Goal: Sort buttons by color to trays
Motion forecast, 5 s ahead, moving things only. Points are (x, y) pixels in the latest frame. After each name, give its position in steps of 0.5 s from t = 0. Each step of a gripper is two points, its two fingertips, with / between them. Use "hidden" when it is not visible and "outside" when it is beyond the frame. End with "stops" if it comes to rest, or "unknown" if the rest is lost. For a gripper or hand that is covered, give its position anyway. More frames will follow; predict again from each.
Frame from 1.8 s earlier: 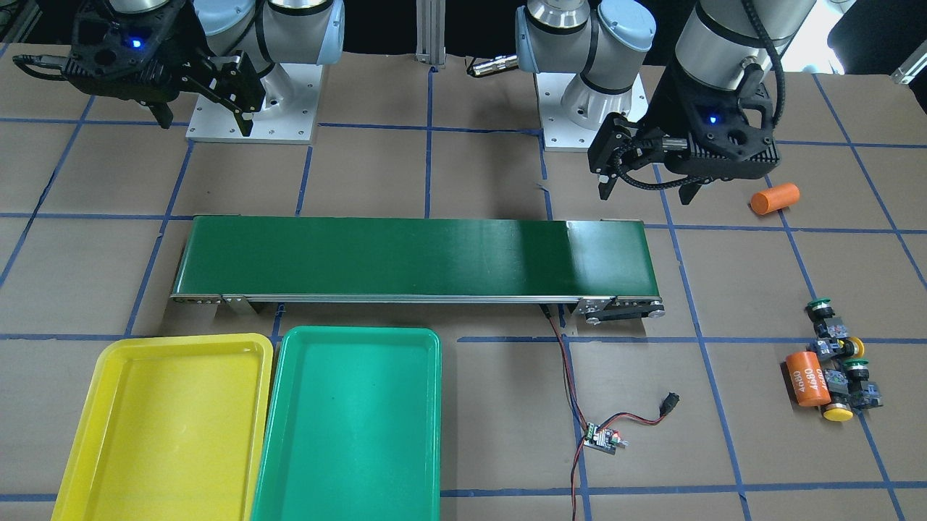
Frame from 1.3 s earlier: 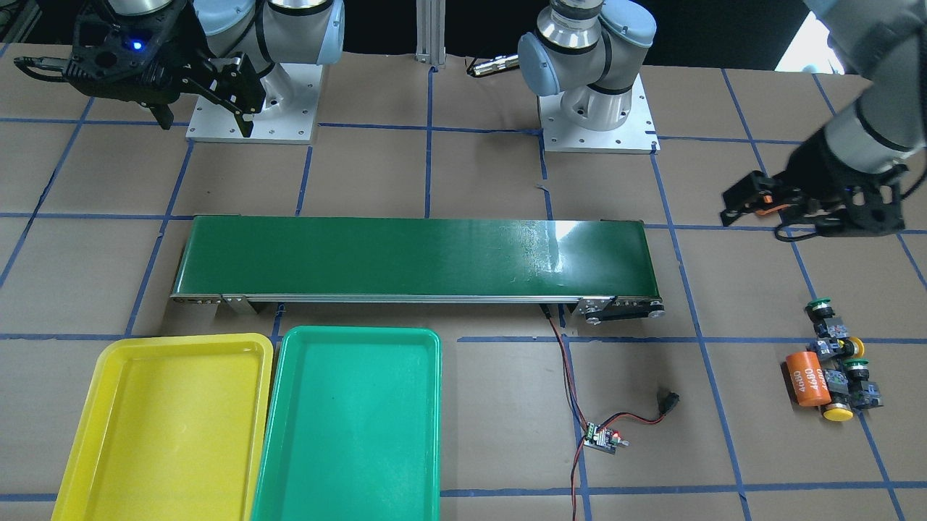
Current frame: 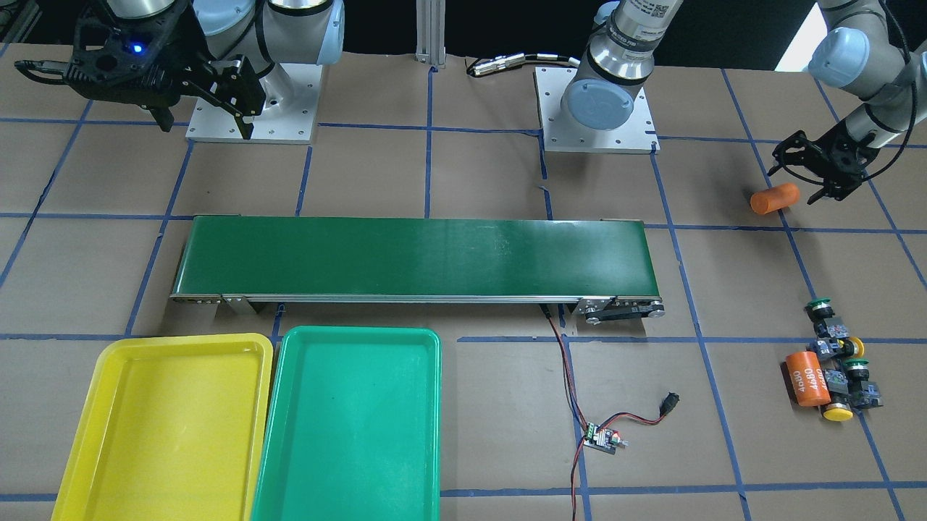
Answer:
plain orange cylinder: (775, 198) (777, 203) (782, 210) (797, 219) (731, 227) (659, 234) (594, 241) (579, 243) (565, 246) (551, 249) (542, 250)
robot's left gripper: (805, 203)/(769, 177) (792, 214)/(757, 189) (782, 222)/(759, 206) (798, 244)/(777, 227) (710, 281)/(693, 259) (615, 263)/(602, 241) (593, 261)/(577, 234) (666, 270)/(628, 232) (783, 302)/(733, 277) (846, 369)/(792, 355) (819, 377)/(770, 369)
robot's right gripper: (245, 135)/(171, 127) (245, 135)/(171, 127) (245, 135)/(171, 128) (244, 136)/(170, 128) (244, 136)/(171, 128) (245, 141)/(173, 131) (241, 150)/(167, 140) (238, 153)/(164, 144) (242, 155)/(169, 146) (248, 129)/(174, 122) (250, 130)/(176, 122)

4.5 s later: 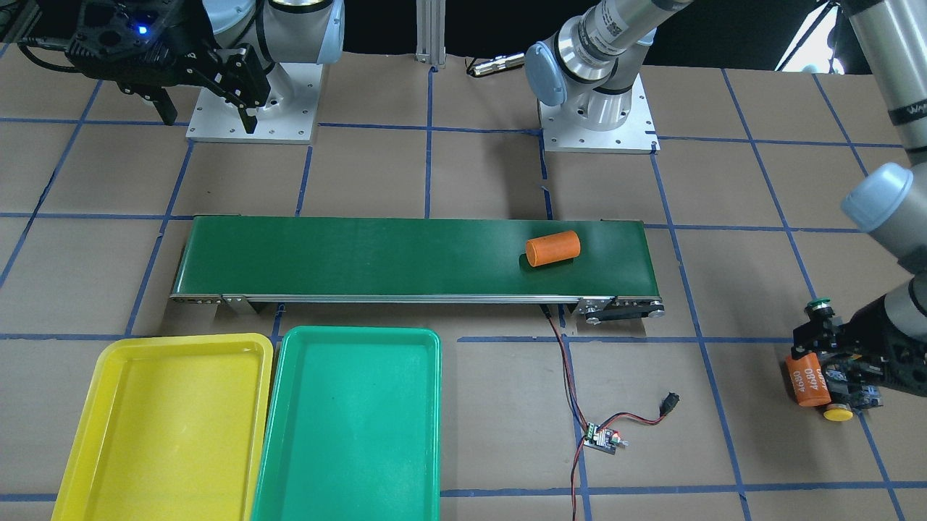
plain orange cylinder: (552, 249) (542, 250) (532, 250) (522, 250) (511, 250) (500, 250) (490, 250) (479, 250) (469, 250) (459, 250) (448, 250)
orange cylinder with white print: (805, 378) (803, 379) (801, 380) (764, 356) (690, 305) (617, 253) (589, 243) (582, 250) (572, 250) (561, 250) (552, 250)
robot's left gripper: (846, 366)/(792, 352) (820, 377)/(771, 369) (805, 377)/(773, 372) (795, 367)/(767, 362) (724, 308)/(694, 297) (620, 252)/(599, 232) (600, 242)/(585, 220) (612, 260)/(585, 222) (675, 260)/(634, 223) (785, 307)/(732, 279) (844, 382)/(791, 363)
robot's right gripper: (248, 130)/(174, 122) (250, 130)/(176, 122) (251, 132)/(178, 125) (257, 138)/(187, 130) (255, 140)/(185, 133) (252, 145)/(180, 138) (257, 149)/(185, 143) stops

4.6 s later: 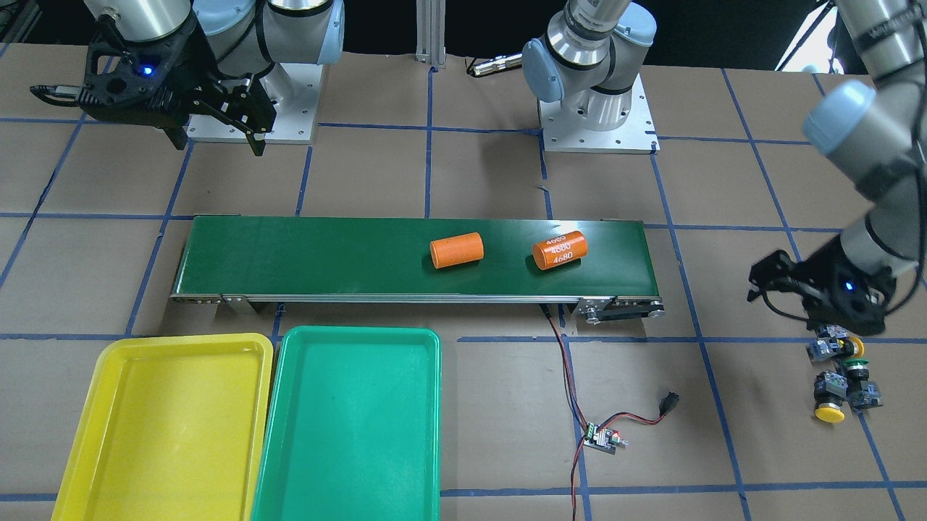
plain orange cylinder: (456, 250) (446, 250) (436, 250) (426, 250) (416, 250) (406, 250) (396, 250) (387, 250) (376, 250) (366, 249) (357, 249)
orange cylinder with white print: (559, 250) (549, 250) (540, 250) (530, 250) (521, 250) (512, 250) (502, 250) (492, 250) (482, 250) (472, 250) (463, 250)
yellow push button: (830, 398) (830, 398) (830, 398) (824, 394) (816, 388) (768, 360) (684, 312) (599, 265) (569, 252) (559, 252) (550, 252)
robot's left gripper: (805, 326)/(751, 300) (848, 394)/(795, 375) (844, 403)/(792, 386) (843, 405)/(792, 388) (828, 399)/(800, 389) (788, 365)/(766, 357) (687, 288)/(666, 283) (598, 250)/(577, 249) (620, 259)/(575, 260) (775, 314)/(722, 314) (879, 383)/(826, 384)
robot's right gripper: (257, 152)/(185, 146) (258, 152)/(186, 146) (258, 153)/(186, 147) (258, 153)/(186, 147) (256, 154)/(184, 148) (258, 158)/(187, 152) (260, 163)/(190, 156) (265, 161)/(195, 155) (272, 154)/(203, 150) stops

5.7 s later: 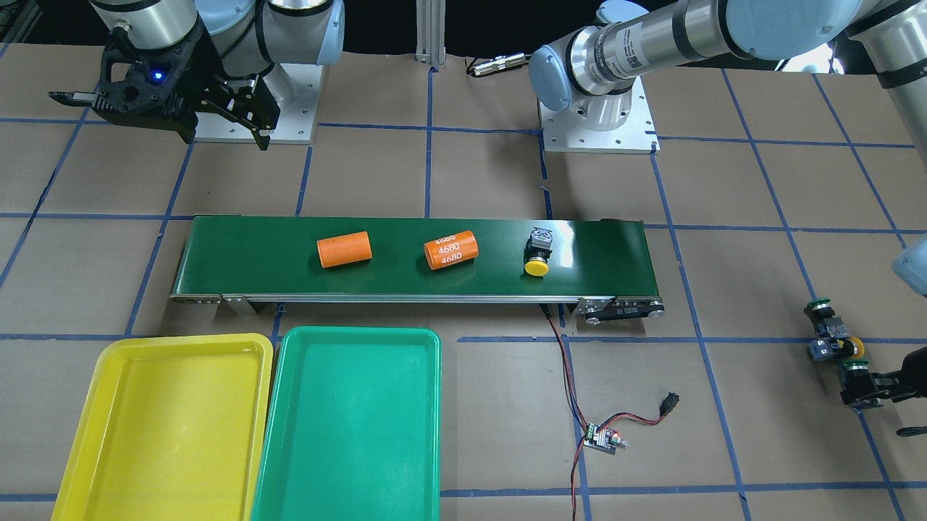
plain orange cylinder: (343, 249) (336, 249) (326, 249) (314, 249) (305, 249) (296, 249) (288, 249) (275, 249) (263, 249) (251, 249) (240, 248)
orange cylinder with white print: (450, 250) (443, 250) (434, 250) (421, 250) (412, 250) (404, 250) (395, 250) (383, 249) (372, 249) (359, 249) (349, 249)
yellow push button: (537, 252) (530, 252) (522, 252) (510, 252) (500, 252) (492, 252) (484, 252) (470, 252) (459, 252) (449, 252) (439, 252)
green push button: (860, 385) (865, 382) (829, 364) (709, 312) (643, 284) (607, 269) (572, 254) (555, 252) (544, 252) (533, 252) (523, 252)
robot's left gripper: (888, 398)/(843, 400) (864, 391)/(842, 391) (862, 380)/(844, 381) (722, 324)/(704, 325) (601, 275)/(584, 275) (581, 267)/(561, 267) (614, 267)/(564, 268) (746, 301)/(694, 301) (854, 333)/(801, 314) (858, 359)/(811, 324) (847, 366)/(807, 328)

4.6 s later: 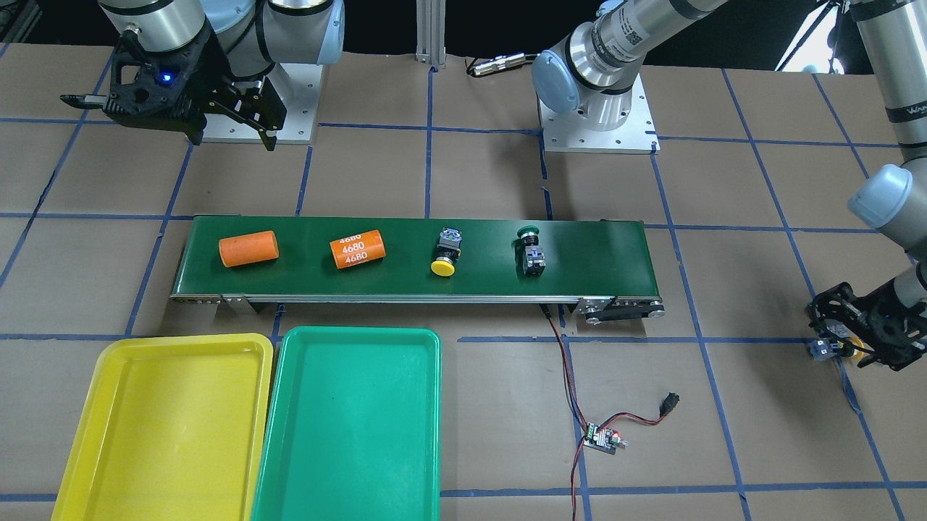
plain orange cylinder: (248, 249) (238, 248) (228, 247) (215, 247) (204, 247) (193, 247) (174, 255) (149, 273) (137, 287) (126, 300) (126, 300)
orange cylinder with white print: (356, 249) (347, 249) (337, 249) (325, 249) (314, 249) (303, 249) (293, 249) (283, 249) (273, 249) (263, 249) (253, 248)
yellow push button: (446, 252) (437, 252) (427, 252) (415, 252) (405, 252) (394, 252) (384, 252) (374, 252) (365, 252) (356, 252) (348, 253)
green push button: (530, 252) (521, 252) (511, 252) (501, 252) (490, 252) (480, 252) (470, 252) (461, 252) (452, 252) (443, 252) (433, 251)
yellow push button: (836, 347) (839, 348) (828, 340) (788, 315) (708, 291) (626, 268) (571, 254) (560, 253) (551, 253) (543, 253) (533, 253)
green push button: (826, 318) (820, 316) (817, 314) (817, 314) (817, 314) (817, 314) (817, 314) (817, 314) (817, 314) (815, 314) (781, 305)
robot's left gripper: (855, 362)/(811, 326) (847, 367)/(808, 330) (841, 352)/(824, 339) (793, 321)/(774, 311) (655, 280)/(637, 279) (594, 259)/(577, 263) (603, 257)/(564, 264) (753, 295)/(703, 301) (853, 312)/(811, 325) (840, 315)/(802, 328) (826, 316)/(806, 323)
robot's right gripper: (269, 146)/(201, 141) (268, 146)/(200, 140) (268, 146)/(201, 140) (274, 146)/(208, 141) (276, 156)/(210, 150) (287, 178)/(224, 173) (306, 195)/(245, 192) (335, 209)/(276, 206) (358, 224)/(302, 221) (364, 240)/(311, 235) (366, 252)/(316, 243)

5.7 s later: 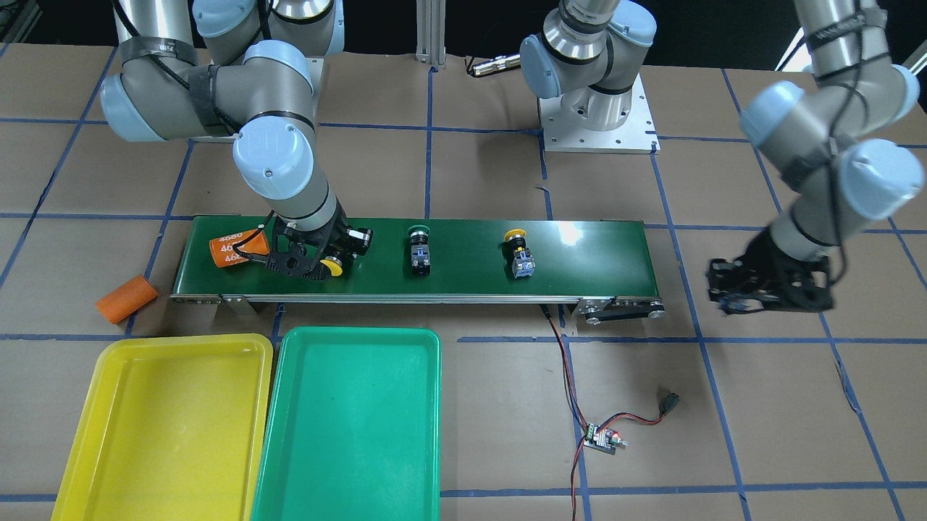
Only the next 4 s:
orange cylinder with white print: (239, 247) (229, 247) (220, 246) (209, 246) (199, 246) (187, 247) (175, 250) (165, 259) (155, 267)
yellow push button: (336, 255) (278, 289) (221, 324) (201, 358) (182, 391) stops
green push button: (419, 250) (410, 250) (401, 250) (391, 250) (381, 250) (373, 250) (364, 250) (355, 250) (345, 250)
yellow push button: (519, 253) (510, 253) (501, 253) (491, 253) (481, 253) (473, 253) (464, 253) (455, 253) (447, 253)
green push button: (730, 292) (656, 269) (585, 246) (578, 247) (571, 247) (562, 247) (554, 247) (545, 247) (536, 247)
robot's left gripper: (732, 297)/(711, 297) (629, 259)/(608, 256) (600, 252)/(579, 251) (625, 256)/(572, 253) (660, 217)/(595, 212) (684, 192)/(614, 187) (691, 186)/(619, 182) (697, 177)/(624, 174) (696, 177)/(624, 174)
robot's right gripper: (356, 254)/(327, 247) (332, 265)/(309, 259) (247, 326)/(221, 319) (185, 366)/(157, 362) (179, 382)/(149, 381) (186, 346)/(120, 346) (251, 258)/(184, 262) (340, 240)/(282, 243) (362, 236)/(309, 239)

